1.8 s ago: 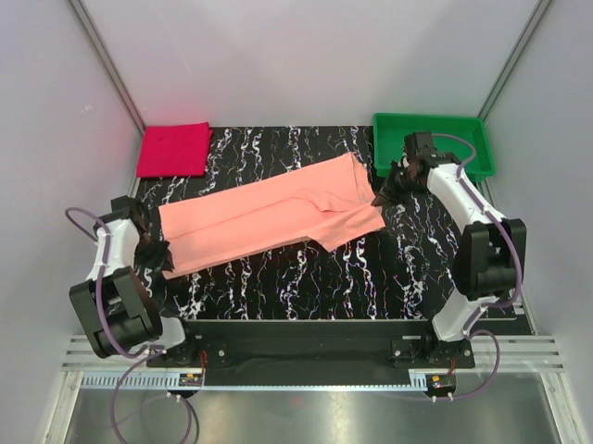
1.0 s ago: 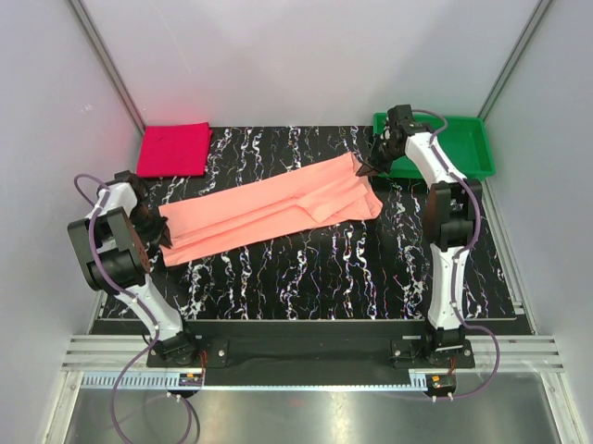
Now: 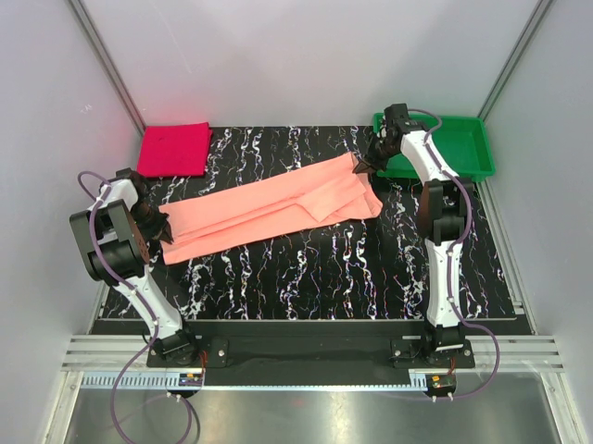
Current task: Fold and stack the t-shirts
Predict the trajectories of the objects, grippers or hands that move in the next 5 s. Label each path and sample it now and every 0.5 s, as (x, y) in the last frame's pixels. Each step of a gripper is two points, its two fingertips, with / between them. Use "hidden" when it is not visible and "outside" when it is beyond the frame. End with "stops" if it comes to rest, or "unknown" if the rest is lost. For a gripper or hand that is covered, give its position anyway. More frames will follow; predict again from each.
robot's left gripper: (170, 242)/(170, 242) (170, 242)/(170, 242) (167, 244)/(170, 238) (165, 228)/(174, 215) (203, 240)/(206, 236) (204, 246)/(207, 242) (204, 247)/(208, 244) (204, 248)/(208, 244) (201, 240)/(208, 234) (211, 237)/(216, 232) (214, 242)/(220, 238)
robot's right gripper: (355, 172)/(355, 172) (348, 170)/(348, 170) (347, 172)/(347, 172) (347, 172)/(347, 172) (342, 165)/(342, 165) (337, 169)/(337, 169) (335, 165)/(335, 165) (335, 165)/(335, 165) (340, 154)/(346, 159) (287, 198)/(287, 198) (284, 216)/(284, 216)

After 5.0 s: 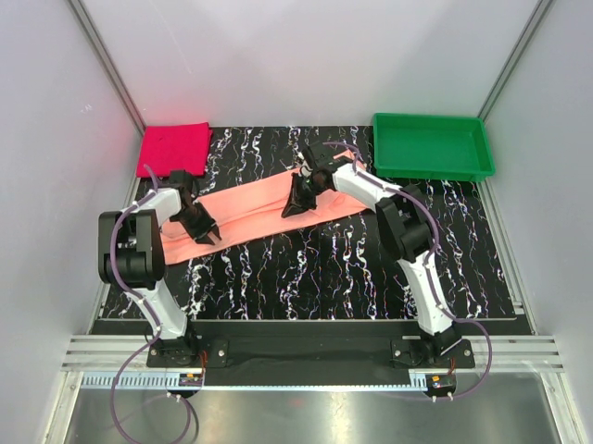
salmon pink t-shirt: (271, 206) (271, 206) (271, 206) (271, 206) (270, 206) (266, 203) (266, 206) (272, 222) (273, 225) stops
robot's left gripper: (214, 242)/(220, 238) (214, 243)/(220, 238) (213, 243)/(219, 239) (183, 228)/(189, 223) (194, 242)/(198, 238) (186, 230)/(190, 226) (180, 224)/(184, 220) (186, 236)/(191, 231) (204, 251)/(208, 247) (202, 238)/(206, 234) (186, 227)/(194, 221)
robot's right gripper: (284, 216)/(284, 216) (283, 213)/(283, 213) (289, 196)/(289, 196) (290, 194)/(290, 194) (282, 196)/(282, 196) (275, 214)/(275, 214) (269, 216)/(269, 216) (285, 243)/(285, 243) (287, 245)/(287, 245) (289, 247)/(289, 247) (290, 233)/(294, 234)

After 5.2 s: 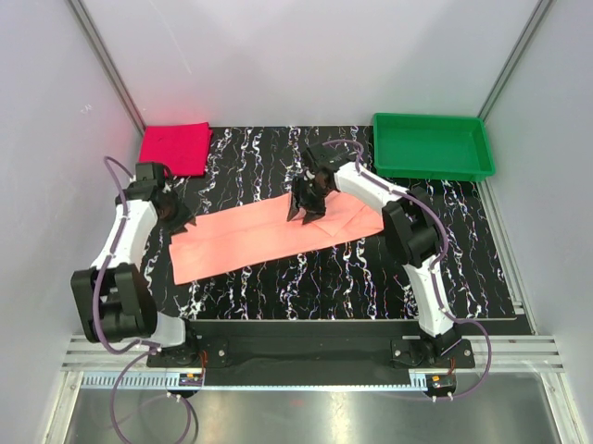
salmon pink t-shirt: (276, 228) (277, 227) (276, 225) (265, 218) (259, 212) (271, 216) (295, 229) (312, 240) (309, 239) (303, 226) (302, 224)
robot's left gripper: (186, 229)/(194, 224) (181, 253)/(187, 248) (171, 245)/(187, 229) (200, 241)/(224, 229) (226, 238)/(245, 236) (242, 247)/(263, 248) (326, 277)/(347, 277) (283, 233)/(306, 228) (255, 259)/(278, 251) (249, 259)/(271, 250) (248, 289)/(264, 282)
robot's right gripper: (290, 220)/(304, 223) (313, 210)/(340, 217) (319, 201)/(344, 209) (289, 169)/(314, 173) (317, 123)/(346, 130) (355, 201)/(386, 207) (369, 199)/(399, 207) (340, 167)/(367, 173) (317, 182)/(342, 183) (294, 160)/(317, 161) (313, 184)/(339, 188)

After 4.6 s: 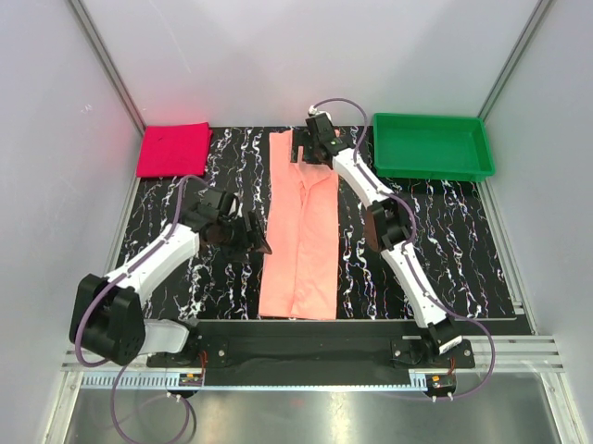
salmon pink t-shirt: (302, 224) (302, 224) (302, 224) (302, 224) (302, 224) (302, 224) (303, 225) (304, 220) (305, 208) (306, 197) (306, 191)
robot's left gripper: (249, 260)/(271, 251) (248, 294)/(264, 287) (252, 307)/(267, 302) (255, 311)/(268, 307) (255, 311)/(269, 307) (257, 311)/(271, 309) (264, 310)/(264, 310) (265, 312)/(265, 312) (268, 305)/(268, 305) (279, 222)/(279, 222) (273, 207)/(273, 207)
robot's right gripper: (294, 159)/(317, 160) (318, 198)/(343, 202) (328, 301)/(346, 306) (326, 306)/(341, 311) (329, 312)/(339, 315) (325, 309)/(334, 312) (333, 315)/(333, 315) (336, 319)/(336, 319) (339, 297)/(339, 297) (343, 222)/(343, 222) (337, 200)/(337, 200)

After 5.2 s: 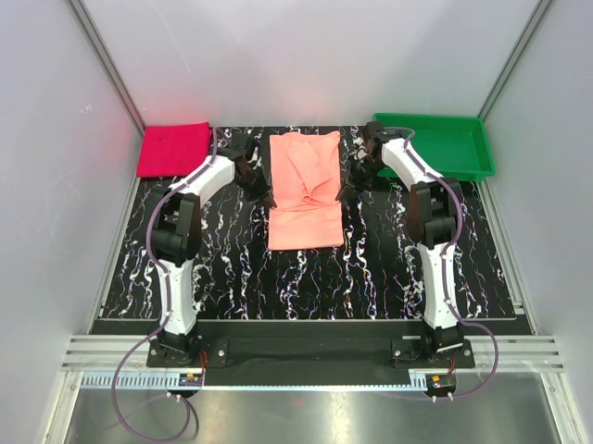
robot's left gripper: (275, 206)/(275, 206) (276, 200)/(276, 200) (274, 201)/(279, 198) (271, 192)/(276, 189) (302, 216)/(305, 215) (303, 186)/(307, 184) (292, 196)/(298, 193) (311, 204)/(314, 202) (310, 204)/(314, 202) (306, 203)/(312, 199) (297, 238)/(299, 235)
robot's right gripper: (338, 200)/(338, 200) (339, 197)/(339, 197) (338, 192)/(339, 193) (344, 194)/(351, 197) (320, 203)/(320, 203) (319, 182)/(320, 182) (325, 201)/(327, 202) (319, 232)/(319, 232) (333, 248)/(333, 248) (329, 204)/(329, 204) (310, 208)/(310, 208)

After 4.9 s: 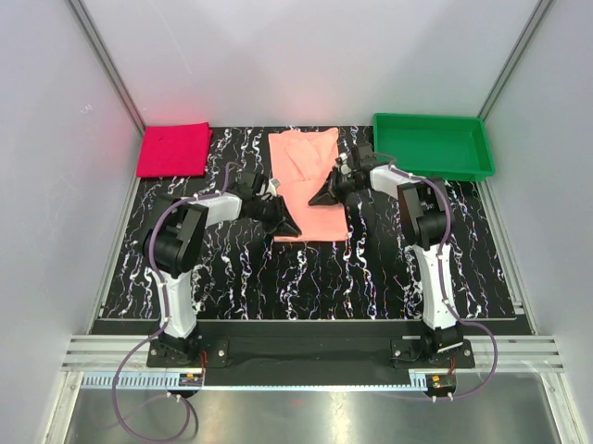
salmon pink t-shirt: (308, 186) (309, 185) (309, 186) (309, 186) (310, 187) (309, 188) (309, 188) (309, 188) (309, 188) (308, 193) (305, 228)
robot's left gripper: (298, 234)/(301, 232) (292, 252)/(294, 250) (294, 220)/(296, 218) (287, 241)/(290, 240) (287, 246)/(289, 244) (273, 246)/(288, 238) (265, 251)/(280, 242) (268, 250)/(280, 240) (274, 243)/(281, 237) (277, 241)/(277, 241) (277, 299)/(277, 299)
robot's right gripper: (310, 204)/(310, 204) (314, 211)/(314, 211) (316, 214)/(316, 214) (309, 236)/(309, 236) (342, 240)/(342, 240) (351, 247)/(360, 255) (341, 241)/(350, 251) (341, 235)/(350, 244) (337, 234)/(345, 241) (340, 240)/(340, 240) (345, 290)/(345, 290)

